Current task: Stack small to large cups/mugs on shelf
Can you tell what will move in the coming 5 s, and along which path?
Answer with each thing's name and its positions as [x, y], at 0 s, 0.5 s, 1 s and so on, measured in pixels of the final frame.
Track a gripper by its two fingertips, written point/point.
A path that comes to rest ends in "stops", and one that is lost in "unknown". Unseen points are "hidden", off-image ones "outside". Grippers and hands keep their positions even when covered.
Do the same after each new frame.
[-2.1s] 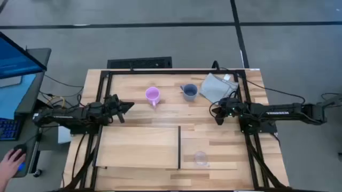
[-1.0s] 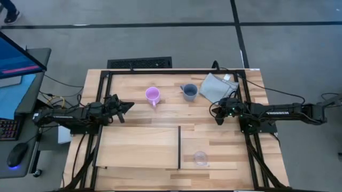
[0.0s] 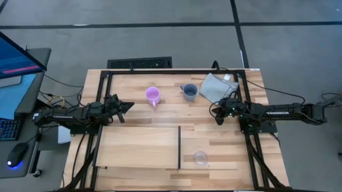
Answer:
robot's right gripper: [211, 111]/[212, 110] [211, 111]/[212, 110] [211, 111]/[212, 110] [211, 111]/[212, 110] [210, 109]/[210, 108] [210, 108]/[210, 107] [210, 108]/[210, 107] [205, 105]/[208, 101] [204, 93]/[206, 89] [212, 79]/[212, 75] [209, 83]/[210, 78]

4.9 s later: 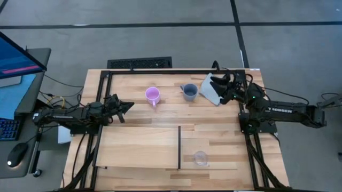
robot's right gripper: [211, 82]/[211, 77] [203, 92]/[203, 84] [204, 101]/[203, 95] [202, 112]/[201, 106] [200, 126]/[199, 121] [200, 142]/[199, 138] [199, 148]/[199, 144] [199, 151]/[199, 143] [198, 154]/[198, 146] [201, 155]/[201, 146] [202, 153]/[202, 148]

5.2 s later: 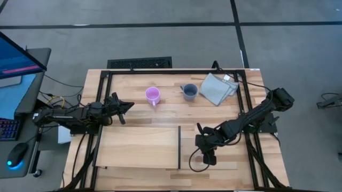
clear glass mug: [201, 158] [200, 158] [200, 158] [201, 155] [204, 145] [205, 132] [201, 120] [187, 119] [178, 126] [172, 130] [169, 134]
robot's right gripper: [202, 154]/[202, 149] [201, 156]/[201, 152] [199, 154]/[199, 153] [202, 150]/[202, 149] [205, 140]/[205, 140] [207, 127]/[207, 127] [203, 112]/[203, 112] [187, 112]/[187, 112] [179, 120]/[179, 120] [171, 129]/[171, 129] [168, 129]/[168, 129]

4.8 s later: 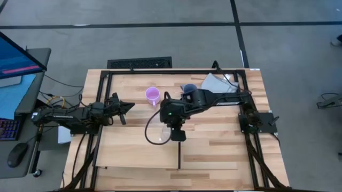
robot's right gripper: [168, 127]/[168, 127] [167, 130]/[167, 130] [167, 130]/[167, 130] [167, 132]/[167, 132] [167, 132]/[167, 131] [167, 133]/[166, 130] [167, 136]/[166, 130] [165, 135]/[164, 127] [167, 121]/[166, 113] [185, 96]/[185, 94] [203, 82]/[203, 82]

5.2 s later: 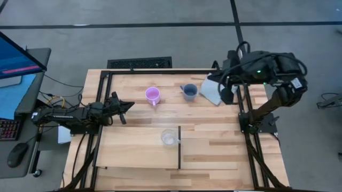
robot's left gripper: [134, 102]/[134, 102] [133, 100]/[133, 100] [133, 99]/[133, 99] [133, 99]/[133, 99] [133, 99]/[133, 99] [133, 99]/[133, 99] [132, 98]/[132, 98] [132, 97]/[132, 97] [131, 97]/[131, 97] [130, 93]/[130, 94] [125, 88]/[128, 92]
robot's right gripper: [208, 79]/[208, 79] [213, 84]/[213, 84] [205, 90]/[205, 90] [190, 95]/[190, 95] [188, 100]/[188, 100] [194, 105]/[194, 105] [200, 107]/[200, 107] [203, 107]/[203, 107] stops

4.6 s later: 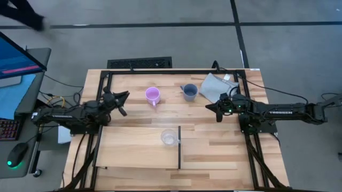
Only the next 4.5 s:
robot's left gripper: [128, 91]/[129, 92] [126, 88]/[129, 93] [134, 88]/[136, 93] [142, 89]/[143, 95] [144, 92]/[144, 97] [148, 94]/[147, 98] [149, 95]/[147, 100] [150, 97]/[148, 101] [150, 98]/[149, 102] [149, 100]/[149, 101]

